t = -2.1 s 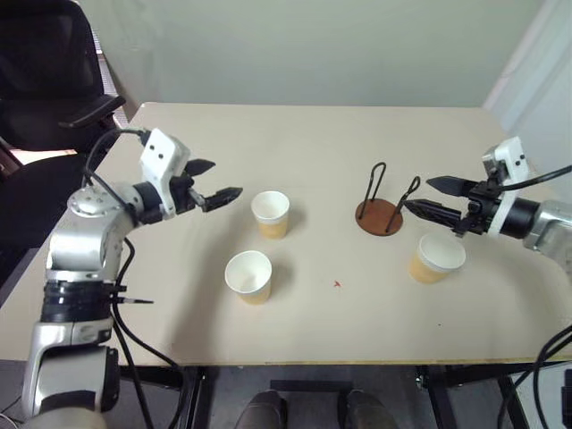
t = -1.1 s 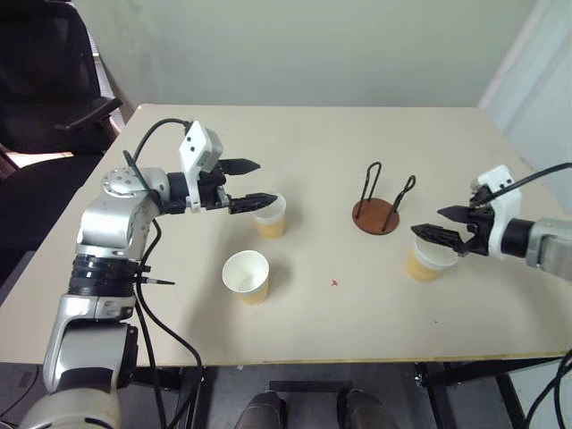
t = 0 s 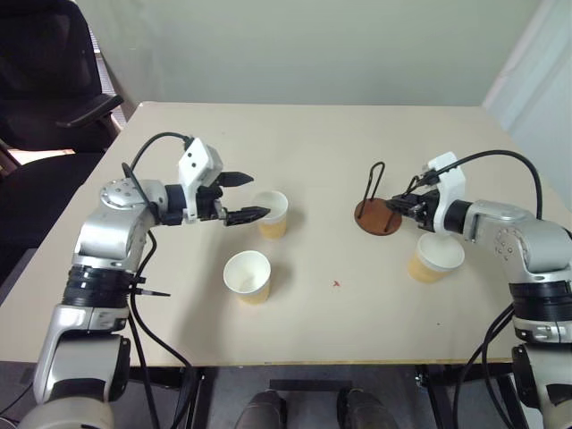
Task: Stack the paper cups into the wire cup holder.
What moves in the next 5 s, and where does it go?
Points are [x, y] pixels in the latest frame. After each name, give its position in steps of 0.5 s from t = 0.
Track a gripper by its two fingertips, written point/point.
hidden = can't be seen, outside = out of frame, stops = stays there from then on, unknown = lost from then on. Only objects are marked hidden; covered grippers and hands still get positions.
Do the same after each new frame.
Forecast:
wire cup holder with wooden base: [382, 206] [368, 213] [334, 265] stops
paper cup: [248, 276] [248, 276] [248, 276] [248, 276] [248, 276] [248, 276] [248, 276] [248, 276] [249, 271] [249, 259] [279, 196]
left gripper: [254, 179]/[271, 210] [264, 182]/[272, 218] [275, 208]/[271, 251] [267, 222]/[260, 268] [255, 243]/[241, 293] [245, 266]/[223, 317] [247, 265]/[225, 315] [254, 276]/[234, 311] [248, 282]/[239, 296] [245, 270]/[243, 277] [270, 200]/[272, 209]
right gripper: [392, 198]/[384, 203] [376, 206]/[375, 210] [346, 258]/[345, 265] [357, 259]/[354, 284] [366, 260]/[363, 289] [374, 264]/[371, 292] [380, 258]/[378, 287] [392, 245]/[389, 275] [396, 237]/[392, 268] [395, 232]/[392, 264] [404, 238]/[402, 272]

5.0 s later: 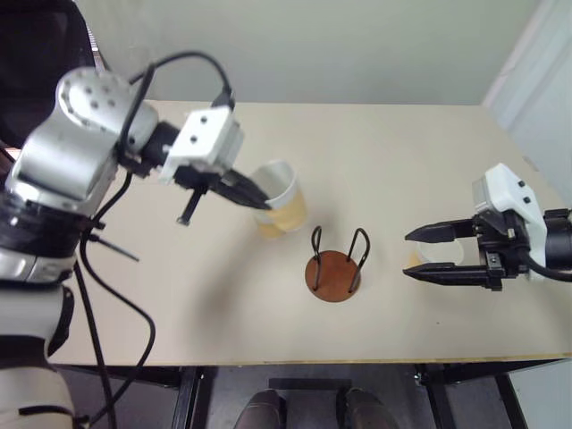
paper cup: [279, 196] [337, 204] [349, 234] [342, 258] stops
paper cup: [437, 257] [437, 257] [437, 257] [437, 257] [438, 258] [433, 254] [389, 222] [360, 220] [341, 253] stops
left gripper: [270, 200]/[272, 209] [326, 202]/[327, 214] [341, 234]/[340, 244] [363, 193]/[341, 231] [330, 176]/[321, 215] [316, 185]/[310, 224] [296, 196]/[289, 233] [287, 200]/[280, 237] [284, 196]/[279, 232] [279, 197]/[274, 226] [274, 198]/[268, 219]
right gripper: [404, 238]/[402, 272] [413, 236]/[408, 270] [423, 242]/[416, 277] [431, 243]/[423, 275] [444, 252]/[437, 276] [433, 259]/[426, 270] [393, 229]/[386, 242] [365, 227]/[361, 242] [345, 239]/[353, 261] [370, 203]/[374, 232] [394, 167]/[395, 204]

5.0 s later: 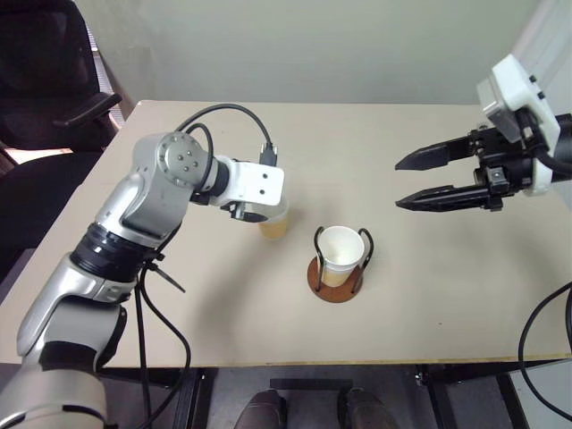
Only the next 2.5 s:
paper cup: [271, 214] [273, 215] [275, 216] [286, 205] [323, 199] [344, 222]
left gripper: [274, 198]/[268, 219] [276, 209]/[271, 225] [279, 223]/[277, 232] [285, 218]/[286, 227] [318, 211]/[320, 224] [339, 232]/[338, 246]
right gripper: [394, 167]/[395, 204] [395, 171]/[396, 207] [396, 175]/[396, 211] [405, 190]/[409, 226] [433, 206]/[437, 243] [451, 209]/[451, 248]

